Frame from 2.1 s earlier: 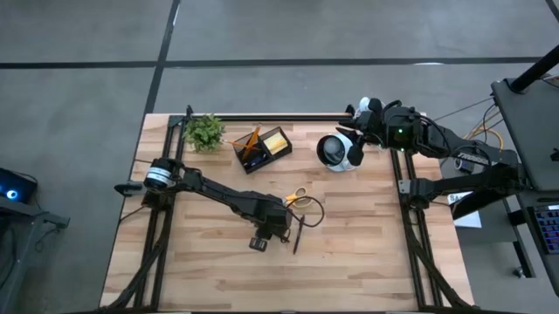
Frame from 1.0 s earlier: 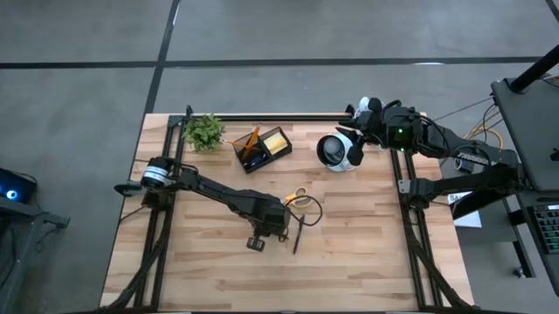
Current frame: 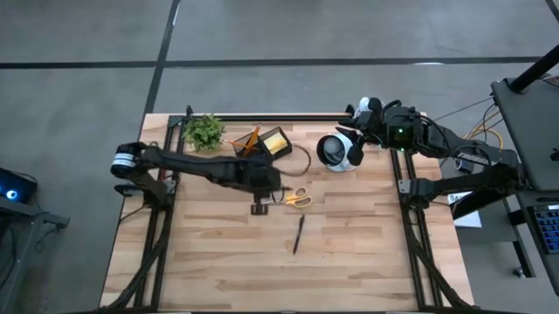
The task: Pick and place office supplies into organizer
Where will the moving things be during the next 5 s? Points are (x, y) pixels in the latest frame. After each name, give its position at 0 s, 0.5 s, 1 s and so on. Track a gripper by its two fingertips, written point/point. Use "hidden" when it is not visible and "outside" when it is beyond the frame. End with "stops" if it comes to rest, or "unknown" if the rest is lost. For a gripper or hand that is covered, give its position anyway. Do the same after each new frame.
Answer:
black pen: hidden hidden (274, 131) (263, 121) (255, 121) (250, 119) (248, 121) (246, 126) (246, 133) (249, 134) (249, 137)
robot's left gripper: (271, 188)/(271, 189) (273, 154)/(273, 155) (271, 129)/(271, 130) (262, 122)/(262, 122) (254, 119)/(254, 119) (250, 118)/(250, 118) (247, 122)/(248, 122) (246, 128)/(246, 128) (246, 132)/(246, 132) (248, 136)/(248, 136) (249, 137)/(249, 137)

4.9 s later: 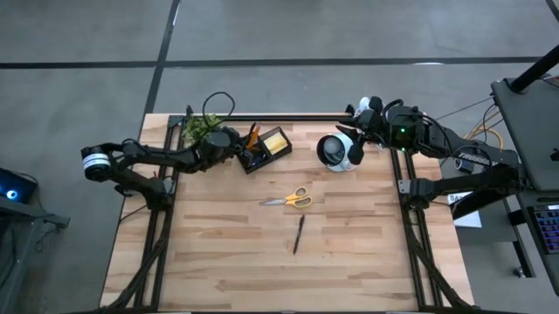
robot's left gripper: (249, 137)/(249, 137) (249, 137)/(250, 137) (247, 135)/(252, 139) (254, 129)/(261, 136) (265, 129)/(271, 137) (285, 155)/(289, 166) (304, 175)/(306, 186) (306, 190)/(307, 200) (303, 192)/(305, 202) stops

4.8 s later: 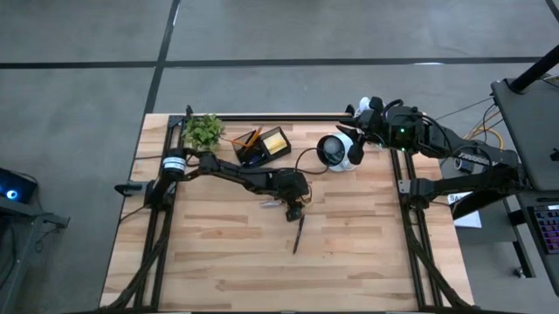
yellow-handled scissors: (290, 200) (290, 200) (293, 200) (292, 200) (292, 200) (292, 200) (291, 197) (289, 197) (286, 185) (284, 173) (279, 160)
robot's left gripper: (301, 193)/(303, 203) (303, 190)/(305, 201) (306, 189)/(309, 199) (302, 186)/(305, 196) (301, 185)/(304, 195) (301, 189)/(304, 199) (302, 194)/(303, 197) (303, 194)/(303, 196) (302, 189)/(303, 192) (297, 177)/(298, 180) (288, 148)/(290, 151)

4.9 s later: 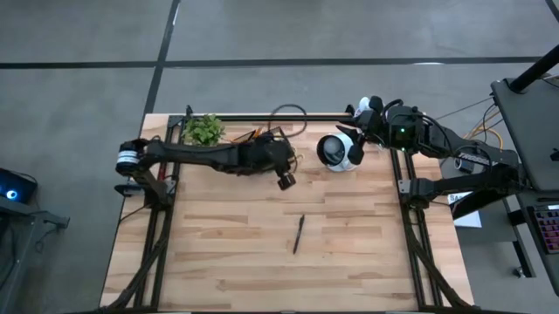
yellow-handled scissors: (281, 164) (270, 142) (259, 120) (255, 122) (252, 124) (249, 126) (250, 128) (250, 131) stops
robot's left gripper: (292, 155)/(293, 158) (274, 123)/(276, 125) (260, 107)/(264, 109) (253, 109)/(256, 111) (251, 110)/(254, 112) (249, 116)/(252, 117) (252, 118)/(255, 120) (250, 121)/(253, 123) (250, 123)/(252, 124) (248, 122)/(254, 125) (249, 122)/(258, 126)

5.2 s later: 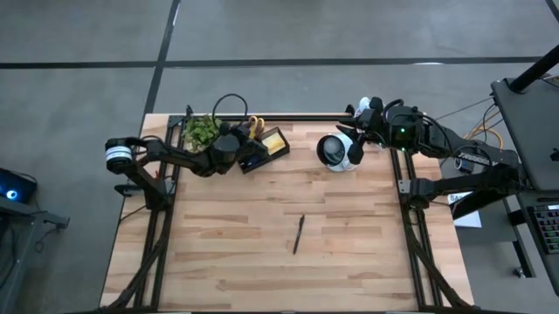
robot's left gripper: (253, 121)/(262, 126) (276, 125)/(283, 133) (288, 135)/(294, 144) (296, 159)/(300, 170) (276, 157)/(278, 163) (250, 155)/(250, 155) (231, 158)/(231, 158) (215, 151)/(215, 151) (212, 153)/(212, 153) (204, 149)/(204, 149) (204, 148)/(204, 148)
robot's right gripper: (336, 126)/(337, 122) (336, 126)/(337, 122) (336, 126)/(337, 122) (333, 137)/(334, 134) (323, 173)/(321, 163) (312, 202)/(307, 189) (303, 222)/(294, 211) (305, 232)/(294, 225) (303, 237)/(293, 234) (302, 239)/(293, 236) (304, 231)/(298, 229)

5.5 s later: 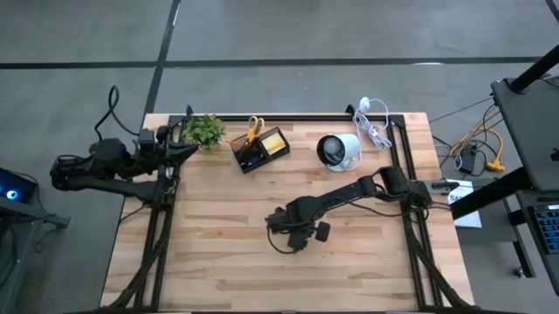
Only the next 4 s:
black pen: (299, 235) (288, 225) (277, 215) (262, 200) (246, 180) (232, 165) stops
robot's left gripper: (205, 148)/(205, 148) (205, 148)/(205, 148) (205, 148)/(205, 148) (205, 148)/(205, 148) (206, 149)/(206, 149) (209, 147)/(210, 154) (223, 147)/(224, 159) (237, 149)/(238, 161) (233, 146)/(234, 158)
robot's right gripper: (301, 231)/(298, 230) (299, 230)/(298, 230) (287, 224)/(287, 223) (258, 200)/(258, 199) (241, 178)/(241, 177) (234, 169)/(234, 169) stops

